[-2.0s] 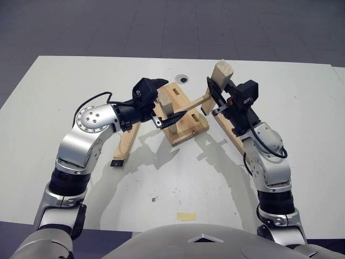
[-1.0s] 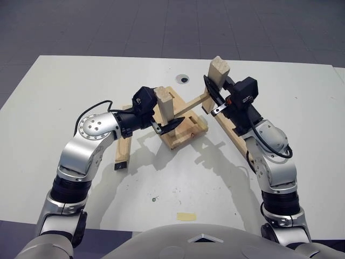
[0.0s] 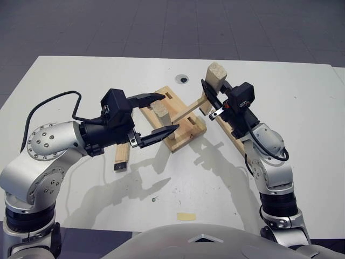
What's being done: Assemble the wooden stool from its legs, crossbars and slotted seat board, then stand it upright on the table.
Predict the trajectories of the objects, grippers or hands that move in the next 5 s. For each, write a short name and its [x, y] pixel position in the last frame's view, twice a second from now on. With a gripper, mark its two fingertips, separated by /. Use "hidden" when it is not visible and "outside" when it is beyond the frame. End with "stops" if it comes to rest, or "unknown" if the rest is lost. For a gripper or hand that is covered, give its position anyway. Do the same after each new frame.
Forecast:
wooden stool leg: [165, 119] [165, 118] [167, 117] [167, 117] [167, 117] [167, 118] [168, 118] [172, 116] [172, 116] [174, 114] [182, 121]
wooden stool leg: [212, 87] [215, 87] [216, 88] [217, 89] [216, 92] [215, 95] [216, 96] [217, 95] [217, 95] [219, 92] [217, 87]
short wooden crossbar: [188, 110] [190, 109] [192, 109] [192, 109] [192, 110] [192, 111] [192, 112] [193, 110] [195, 111] [196, 108] [199, 107]
left gripper: [180, 125]/[165, 97] [177, 118]/[166, 98] [177, 114]/[168, 97] [178, 113]/[169, 96] [178, 113]/[170, 96] [178, 114]/[170, 97] [180, 113]/[171, 97] [185, 110]/[177, 94] [185, 111]/[176, 95] [188, 108]/[180, 93] [196, 132]/[181, 101]
right gripper: [202, 79]/[218, 76] [205, 77]/[222, 75] [208, 77]/[225, 74] [210, 76]/[226, 75] [212, 79]/[228, 78] [209, 84]/[226, 82] [210, 86]/[226, 83] [212, 85]/[228, 82] [212, 86]/[228, 83] [209, 85]/[226, 81] [203, 78]/[225, 74]

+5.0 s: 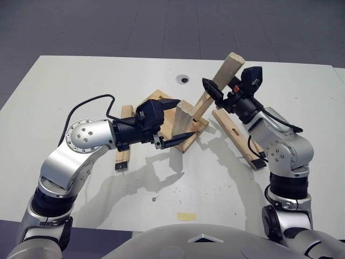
wooden stool leg: [182, 121] [180, 121] [177, 121] [174, 121] [169, 122] [169, 122] [169, 121] [170, 121] [175, 119] [180, 118] [203, 119]
wooden stool leg: [217, 87] [216, 88] [215, 89] [213, 89] [210, 92] [210, 92] [209, 92] [209, 92] [211, 90] [212, 88] [216, 80]
short wooden crossbar: [199, 107] [198, 107] [197, 107] [195, 107] [190, 110] [190, 110] [190, 110] [190, 110] [193, 107] [196, 105] [209, 102]
left gripper: [196, 132]/[181, 101] [199, 129]/[184, 94] [203, 126]/[187, 87] [205, 131]/[188, 93] [204, 133]/[188, 96] [202, 117]/[181, 80] [200, 100]/[174, 64] [199, 91]/[171, 55] [201, 110]/[178, 76] [203, 128]/[185, 97] [244, 132]/[228, 94]
right gripper: [203, 78]/[225, 74] [200, 47]/[226, 45] [198, 15]/[226, 16] [198, 13]/[224, 17] [190, 19]/[217, 21] outside outside outside outside [253, 72]/[273, 70] [239, 74]/[254, 59]

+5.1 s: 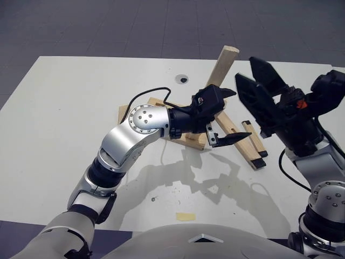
slotted wooden seat board: [175, 123] [160, 106] [164, 116] [168, 132] [164, 128] [163, 125] [163, 124] [168, 126] [180, 128] stops
wooden stool leg: [208, 119] [170, 98] [184, 109] [208, 117] [207, 100] [203, 88] [199, 79] [199, 76] [160, 77] [150, 77] [150, 77]
wooden stool leg: [217, 79] [196, 70] [199, 75] [195, 78] [178, 69] [167, 66] [157, 65] [152, 69] [188, 70] [197, 70] [197, 70]
short wooden crossbar: [212, 101] [184, 86] [192, 94] [201, 99] [192, 86] [183, 81] [176, 77] [175, 78] stops
left gripper: [252, 133]/[236, 93] [178, 104]/[159, 72] [205, 119]/[187, 86] [227, 117]/[212, 82] [205, 88]/[183, 60] [160, 57]/[128, 38] [128, 46]/[92, 32] [148, 111]/[129, 90] [147, 117]/[130, 94] [142, 110]/[122, 87] [145, 112]/[125, 91]
right gripper: [237, 74]/[251, 57] [207, 85]/[230, 67] [206, 88]/[229, 72] [209, 92]/[228, 72] [213, 81]/[228, 63] [209, 68]/[222, 57] [215, 55]/[229, 53] [266, 45]/[287, 53] [263, 104]/[287, 105] [251, 132]/[275, 130] [251, 140]/[267, 137]

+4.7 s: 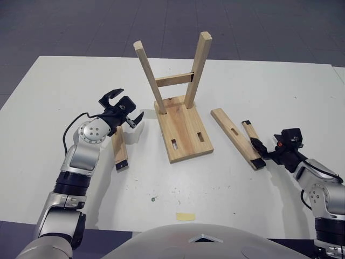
wooden stool leg with black tip: [118, 138] [118, 138] [118, 138] [118, 138] [118, 138] [118, 138] [118, 138] [118, 138] [118, 138] [126, 138] [129, 138]
short wooden crossbar with black ends: [254, 139] [255, 139] [270, 122] [244, 96] [208, 69] [179, 48] [145, 25] [109, 17] [96, 94] [111, 100] [112, 101]
left gripper: [143, 111]/[124, 90] [146, 113]/[126, 92] [118, 67]/[85, 57] [137, 42]/[104, 36] [168, 22]/[138, 18] [188, 11]/[165, 5] [144, 8]/[126, 3] [102, 13]/[87, 13] [93, 78]/[86, 77] [110, 80]/[103, 79] [110, 81]/[100, 79]
right gripper: [251, 138]/[274, 135] [251, 141]/[262, 138] [266, 125]/[277, 122] [240, 102]/[252, 97] [205, 79]/[217, 70] [176, 60]/[189, 49] [179, 64]/[197, 49] [186, 69]/[212, 50] [207, 78]/[245, 57] [205, 86]/[243, 66] [206, 93]/[242, 74]

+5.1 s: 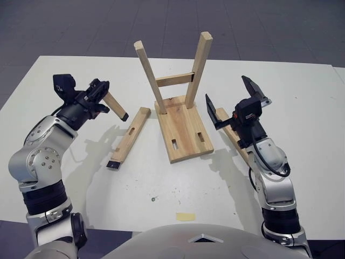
short wooden crossbar with black ends: [111, 102] [114, 119] [117, 119] [120, 119] [121, 118] [121, 118] [120, 120] [120, 119] [120, 117] stops
left gripper: [108, 82]/[98, 79] [109, 100]/[101, 98] [112, 100]/[104, 98] [115, 100]/[107, 98] [118, 100]/[110, 98] [121, 101]/[113, 100] [120, 104]/[112, 103] [122, 107]/[111, 106] [125, 110]/[111, 108] [129, 114]/[110, 111] [134, 104]/[111, 99]
right gripper: [206, 94]/[242, 76] [206, 94]/[242, 76] [206, 93]/[242, 75] [206, 93]/[242, 74] [205, 91]/[241, 73] [205, 90]/[241, 71] [203, 88]/[240, 69] [202, 87]/[239, 67] [202, 86]/[238, 65] stops

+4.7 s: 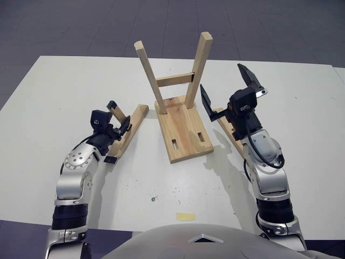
wooden stool leg with black tip: [127, 134] [127, 134] [127, 134] [127, 134] [127, 134] [127, 134] [127, 134] [127, 134] [127, 134] [123, 124] [104, 77]
short wooden crossbar with black ends: [119, 115] [121, 115] [122, 114] [121, 115] [119, 116] [119, 116] [119, 116] [119, 116] [119, 116] [114, 107] [86, 61]
left gripper: [130, 115]/[110, 112] [136, 96]/[112, 91] [142, 76]/[114, 69] [142, 71]/[112, 62] [136, 63]/[104, 54] [130, 46]/[95, 38] [141, 69]/[110, 64] [113, 22]/[68, 21] [136, 116]/[115, 108] [132, 133]/[113, 124] [113, 93]/[93, 87]
right gripper: [201, 84]/[238, 64] [199, 85]/[236, 65] [198, 86]/[234, 66] [198, 87]/[234, 68] [199, 85]/[236, 67] [201, 83]/[238, 65] [206, 81]/[243, 65] [207, 85]/[245, 70] [209, 93]/[246, 80] [210, 88]/[247, 77] [223, 68]/[260, 62]

